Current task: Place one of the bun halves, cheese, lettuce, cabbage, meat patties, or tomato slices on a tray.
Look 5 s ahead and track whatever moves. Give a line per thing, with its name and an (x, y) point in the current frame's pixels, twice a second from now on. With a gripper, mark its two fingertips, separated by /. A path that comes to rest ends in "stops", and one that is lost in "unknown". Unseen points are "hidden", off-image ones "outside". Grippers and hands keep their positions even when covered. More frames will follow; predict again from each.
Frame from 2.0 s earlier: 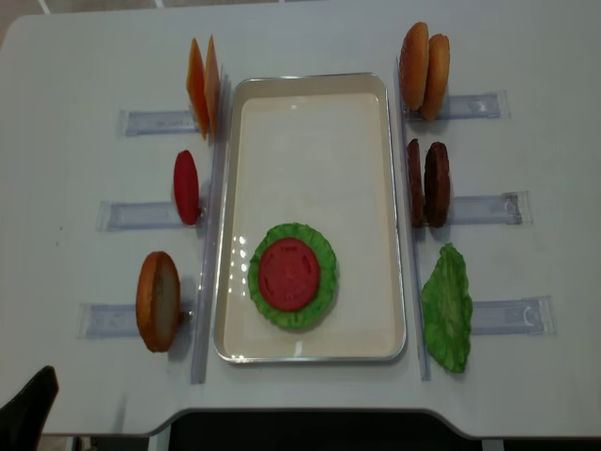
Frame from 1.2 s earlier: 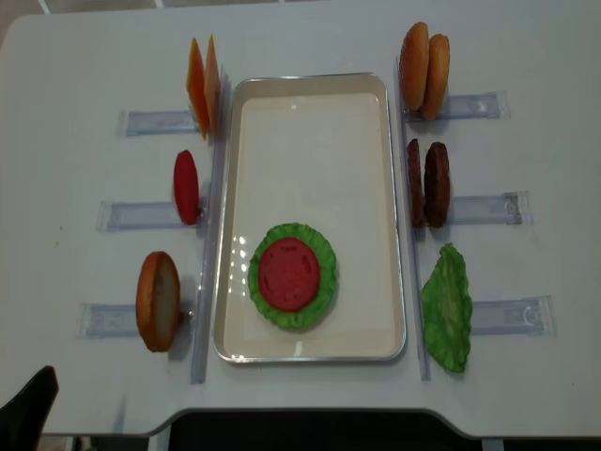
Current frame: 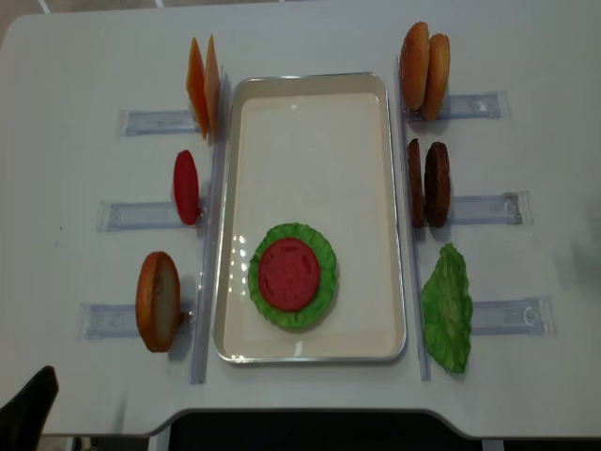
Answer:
right black gripper: outside (566, 120)/(599, 126) (510, 122)/(549, 127) (453, 124)/(498, 127) (406, 132)/(454, 134) (389, 154)/(434, 155) (385, 161)/(430, 161) (389, 173)/(429, 172) (402, 171)/(425, 171) (410, 170)/(422, 170) (416, 170)/(426, 169)

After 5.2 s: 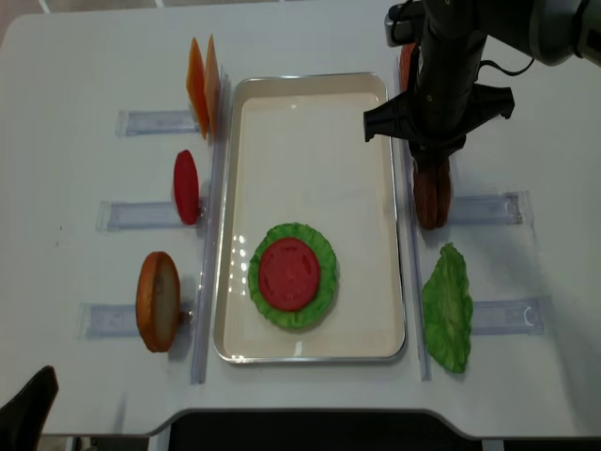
brown meat patty: (425, 186) (409, 155) (352, 184) (308, 221) (294, 241) (280, 259) (285, 262) (290, 265) stops
right black gripper: (419, 170)/(428, 169) (405, 139)/(414, 139) (353, 170)/(362, 172) (313, 207)/(321, 212) (300, 227)/(307, 232) (288, 246)/(294, 252) (293, 249)/(314, 256) (299, 251)/(333, 260) (314, 234)/(359, 240) (339, 193)/(392, 192) (410, 142)/(466, 138)

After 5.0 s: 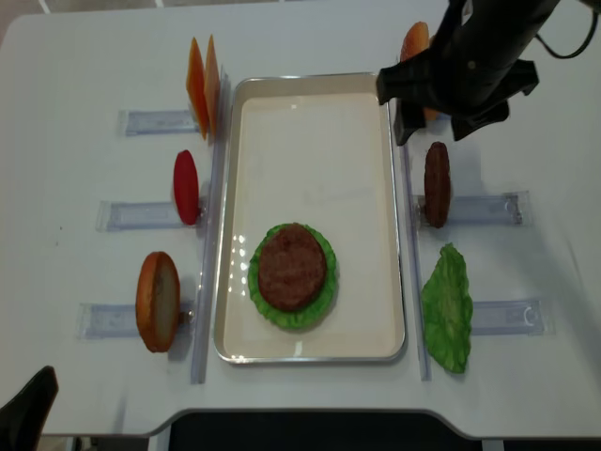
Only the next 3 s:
right black gripper: (399, 145)/(455, 140) (533, 112)/(591, 118) (574, 157)/(599, 166) outside outside outside outside

